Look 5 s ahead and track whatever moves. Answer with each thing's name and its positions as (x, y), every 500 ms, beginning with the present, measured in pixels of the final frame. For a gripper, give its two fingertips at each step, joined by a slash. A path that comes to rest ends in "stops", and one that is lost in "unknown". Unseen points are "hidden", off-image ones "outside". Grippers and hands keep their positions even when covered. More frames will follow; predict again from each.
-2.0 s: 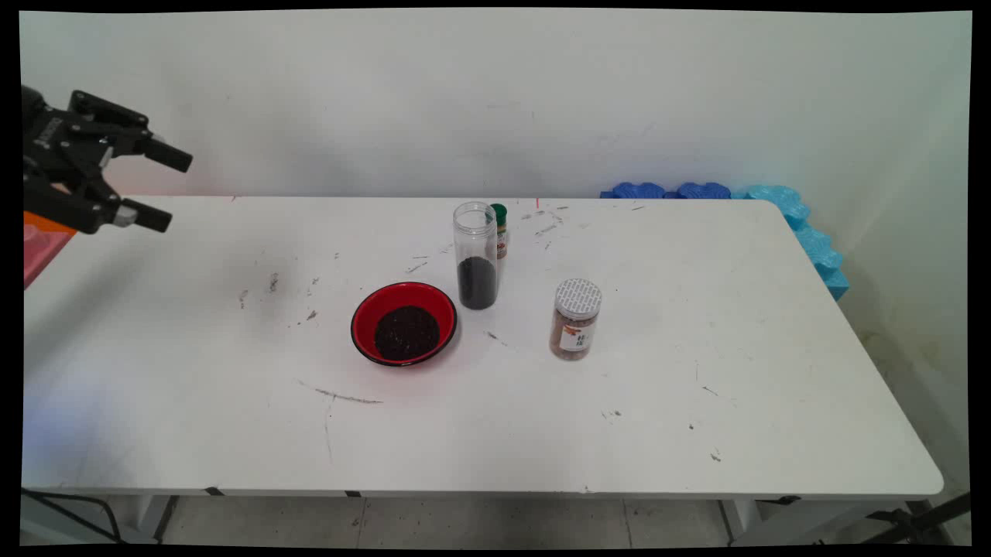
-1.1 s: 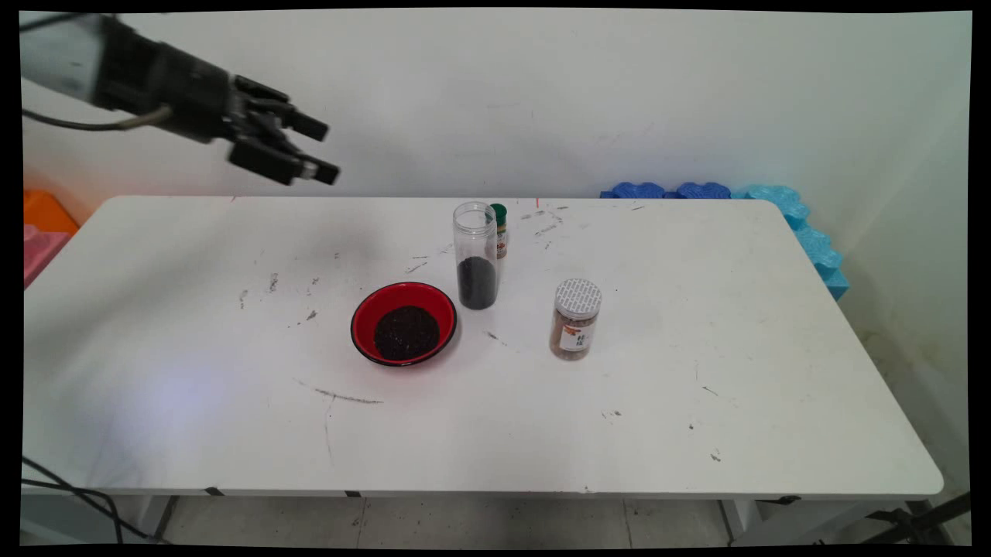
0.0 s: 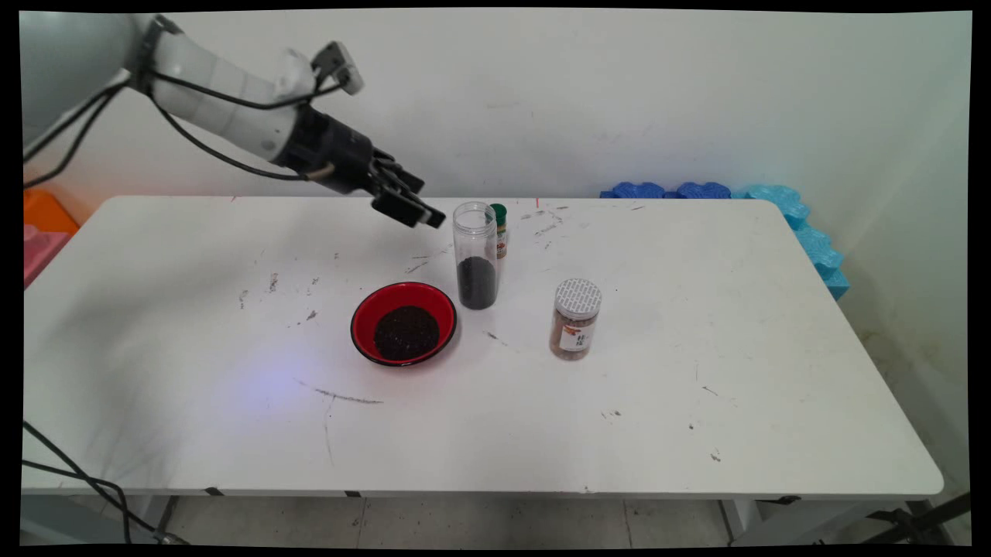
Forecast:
tall clear jar of dark grains: (475, 257) (475, 257) (475, 257) (476, 257) (477, 256) (479, 256) (481, 256) (484, 257) (485, 244) (480, 215) (460, 176)
black two-finger gripper: (443, 220)/(423, 186) (462, 239)/(443, 204) (476, 248)/(459, 212) (487, 254)/(470, 217) (491, 255)/(474, 218) (495, 256)/(478, 219) (499, 256)/(483, 221) (500, 250)/(488, 224) (502, 236)/(489, 209) (497, 204)/(483, 178) (478, 162)/(463, 135)

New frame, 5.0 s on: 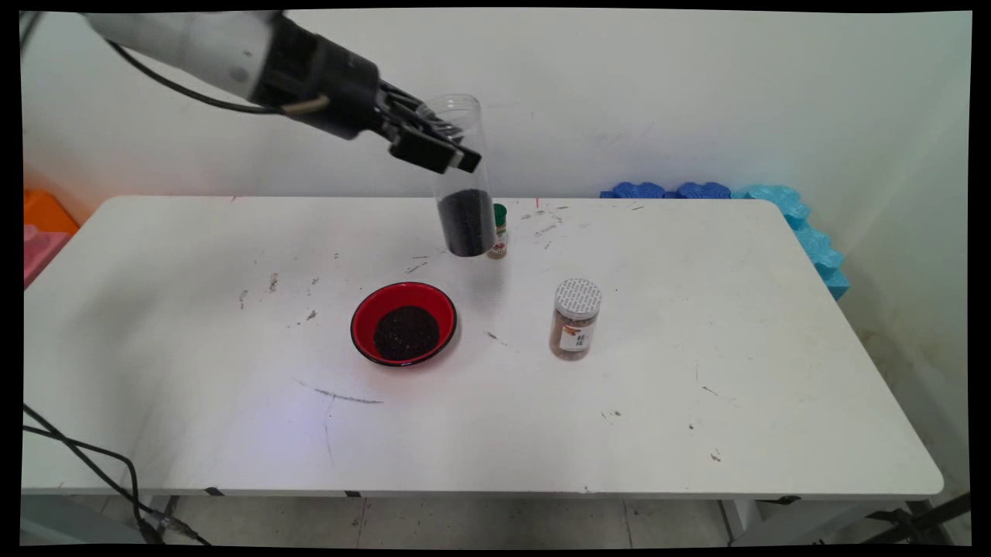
tall clear jar of dark grains: (460, 176) (399, 205) (345, 243) (332, 278) (334, 307) (340, 336) (343, 347) (349, 340) (359, 336) (368, 333) (376, 333)
black two-finger gripper: (478, 162)/(463, 135) (414, 190)/(406, 159) (358, 227)/(355, 193) (345, 264)/(343, 231) (348, 294)/(346, 262) (353, 322)/(351, 290) (361, 328)/(354, 302) (367, 311)/(358, 305) (376, 298)/(361, 308) (383, 287)/(362, 309) (387, 284)/(364, 315)

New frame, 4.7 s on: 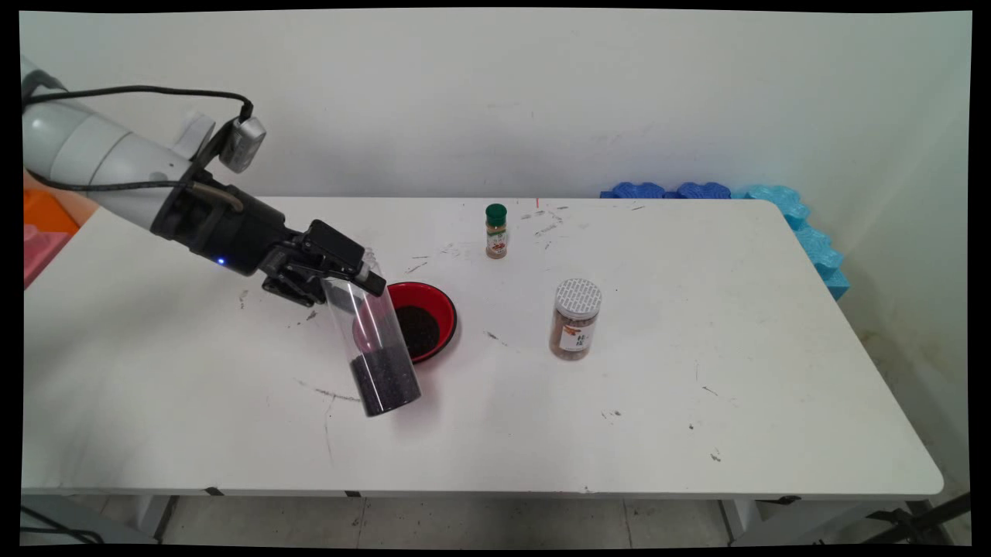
tall clear jar of dark grains: (370, 333) (381, 334) (392, 331) (398, 322) (406, 313) (416, 304) (424, 296) (433, 287) (438, 278) (443, 267) (446, 254)
black two-finger gripper: (384, 286)/(362, 313) (390, 283)/(366, 318) (396, 277)/(370, 322) (401, 271)/(374, 320) (405, 266)/(379, 318) (411, 262)/(385, 314) (417, 257)/(394, 310) (424, 251)/(404, 304) (427, 246)/(410, 299) (429, 237)/(416, 290) (430, 227)/(421, 280)

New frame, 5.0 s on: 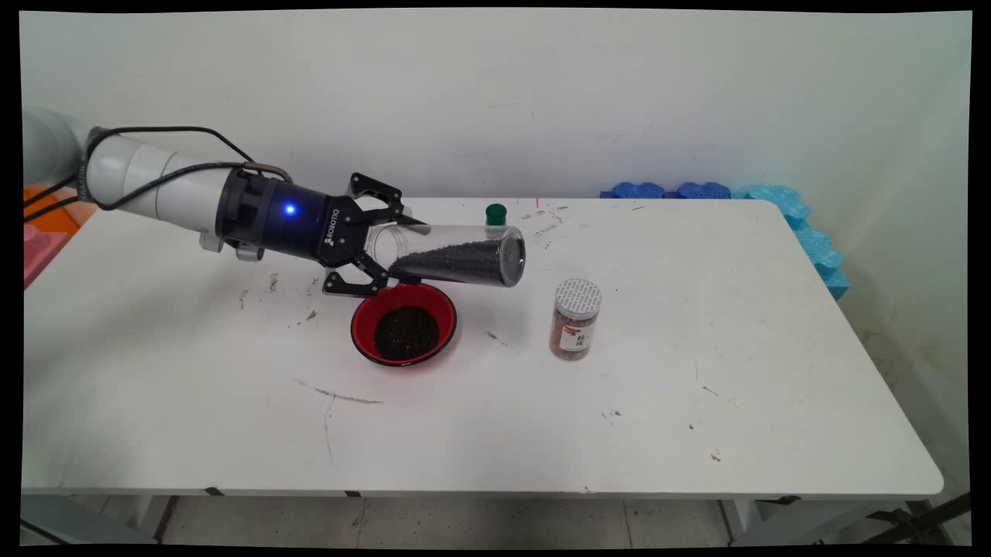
tall clear jar of dark grains: (446, 254) (449, 242) (450, 232) (452, 226) (452, 225) (451, 227) (449, 241) (444, 257) (439, 269) (430, 277) (417, 283)
black two-finger gripper: (430, 227)/(421, 280) (432, 221)/(424, 273) (433, 214)/(427, 267) (434, 209)/(429, 262) (434, 208)/(429, 260) (434, 210)/(429, 263) (432, 216)/(425, 269) (431, 225)/(421, 278) (428, 233)/(414, 285) (423, 237)/(405, 288) (413, 235)/(395, 283)

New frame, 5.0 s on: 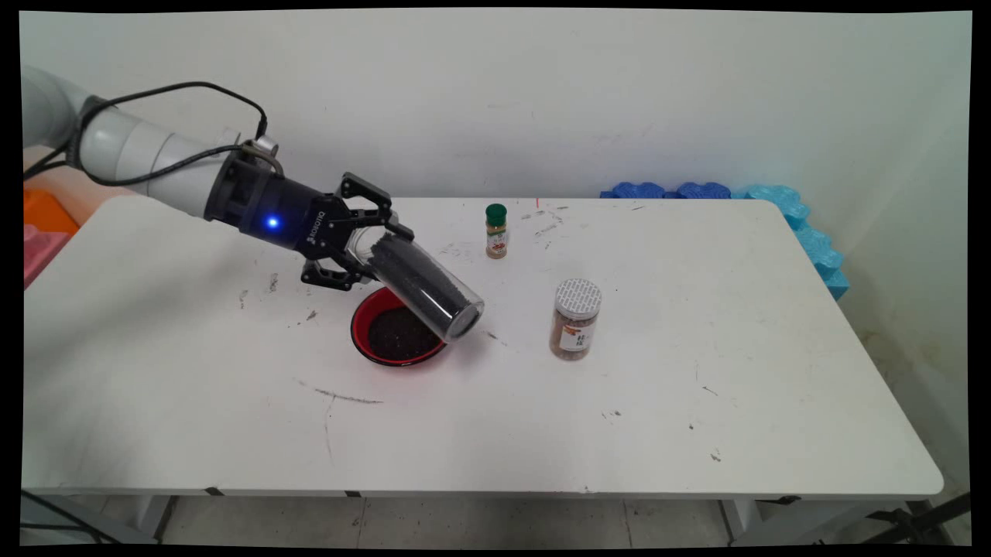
tall clear jar of dark grains: (417, 283) (406, 282) (403, 269) (403, 254) (407, 238) (412, 224) (415, 210) (418, 197) (421, 188) (428, 179) (443, 165)
black two-finger gripper: (413, 235)/(395, 283) (406, 234)/(386, 274) (407, 221)/(387, 253) (411, 209)/(391, 233) (418, 200)/(402, 207) (423, 197)/(411, 188) (428, 195)/(417, 173) (431, 186)/(423, 160) (434, 179)/(427, 151) (441, 168)/(433, 141) (457, 152)/(446, 127)

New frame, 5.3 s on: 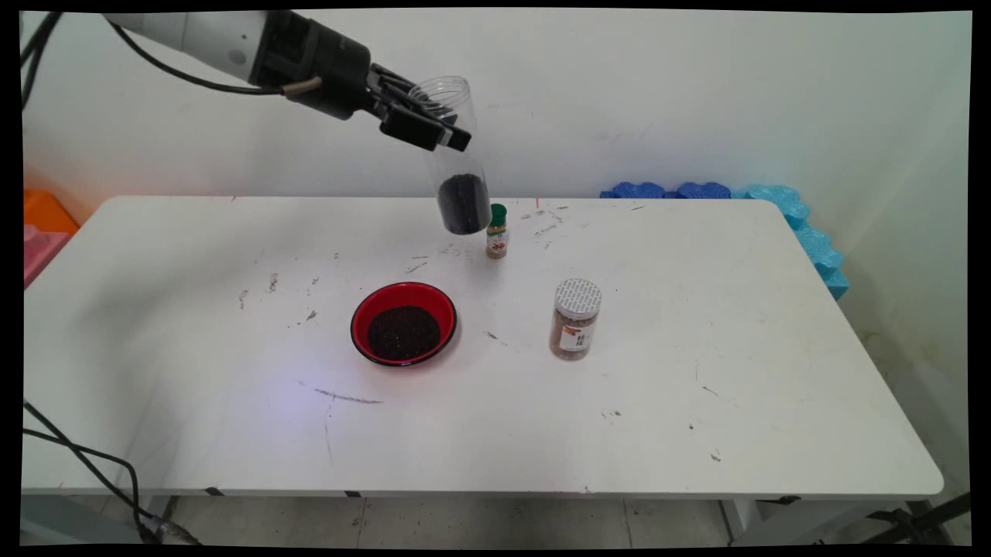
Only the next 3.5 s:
tall clear jar of dark grains: (454, 156) (463, 177) (471, 212) (482, 230) (489, 244) (492, 251) stops
black two-finger gripper: (468, 142)/(455, 118) (480, 164)/(466, 140) (488, 201)/(474, 176) (498, 220)/(485, 195) (506, 235)/(492, 210) (510, 243)/(496, 218) (512, 248)/(498, 222) (513, 252)/(499, 225)

